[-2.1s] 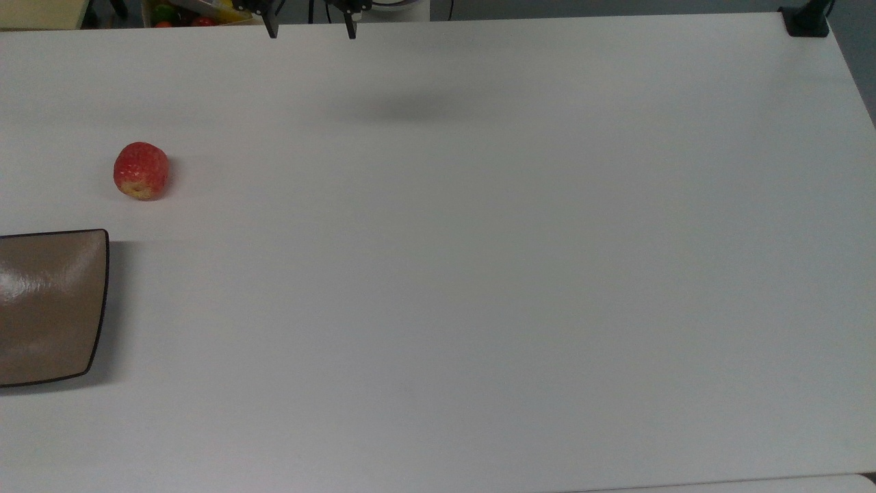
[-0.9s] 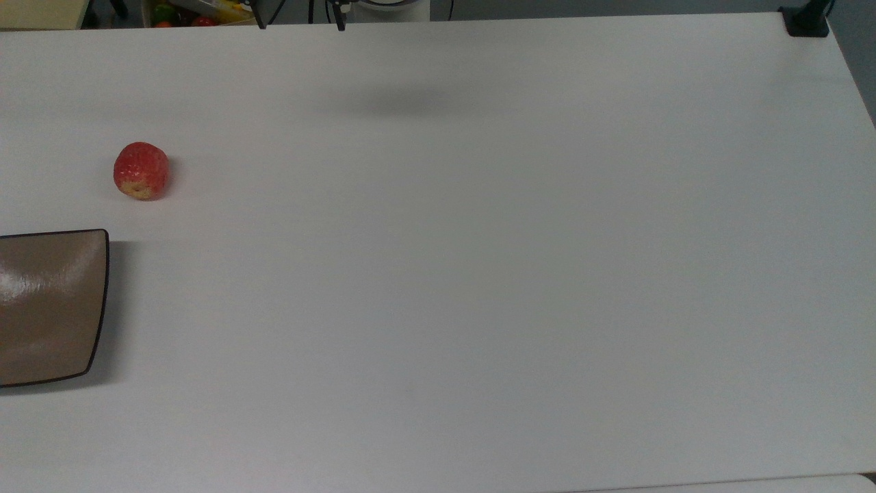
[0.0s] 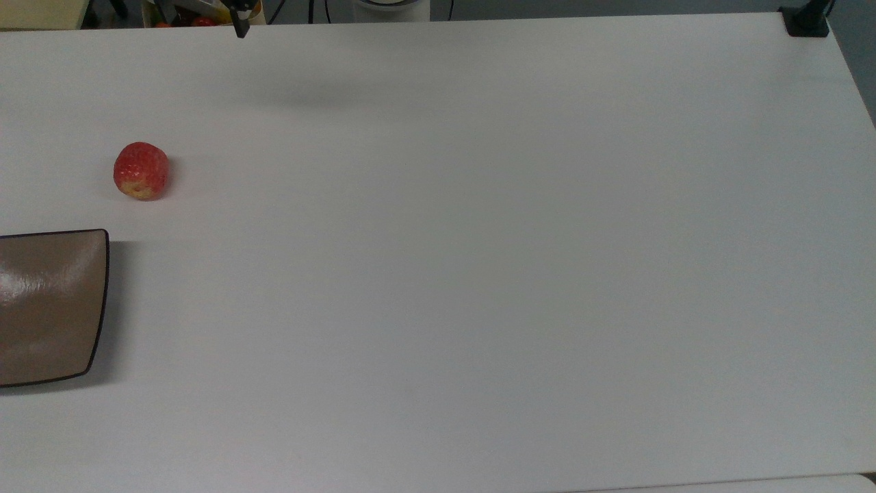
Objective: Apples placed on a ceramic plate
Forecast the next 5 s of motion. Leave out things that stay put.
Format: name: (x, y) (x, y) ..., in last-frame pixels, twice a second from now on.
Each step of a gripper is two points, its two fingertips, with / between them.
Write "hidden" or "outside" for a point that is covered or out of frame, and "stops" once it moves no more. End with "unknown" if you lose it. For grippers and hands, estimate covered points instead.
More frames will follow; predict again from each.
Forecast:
red apple: (141, 171) (141, 171) (141, 171) (141, 171) (141, 171) (141, 171) (141, 171) (141, 171) (132, 167) (111, 158) (73, 141)
gripper: (173, 20)/(240, 33) (152, 36)/(217, 53) (136, 85)/(199, 103) (126, 116)/(193, 120) (96, 133)/(165, 137) (88, 126)/(155, 140) (92, 134)/(155, 149) (101, 156)/(162, 170) (117, 168)/(158, 177) (94, 155)/(134, 169) (52, 130)/(93, 147)

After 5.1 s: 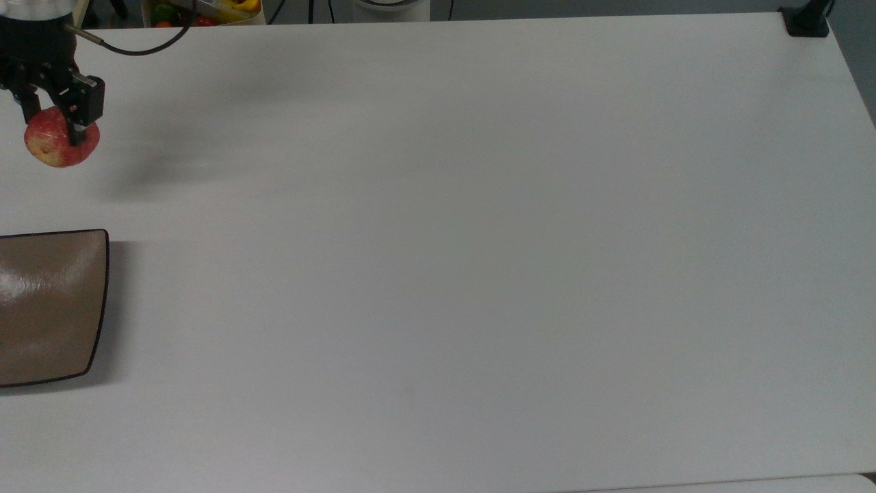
red apple: (62, 136) (36, 144) (9, 184) (22, 238) (37, 280) (15, 311) (18, 315) (23, 307) (28, 301) stops
gripper: (38, 123)/(77, 141) (11, 122)/(48, 141) outside outside/(20, 243) (2, 221)/(40, 257) outside/(30, 249) (45, 153)/(99, 183) (113, 102)/(175, 118) (193, 73)/(259, 81) (229, 37)/(298, 40) (253, 55)/(320, 55)

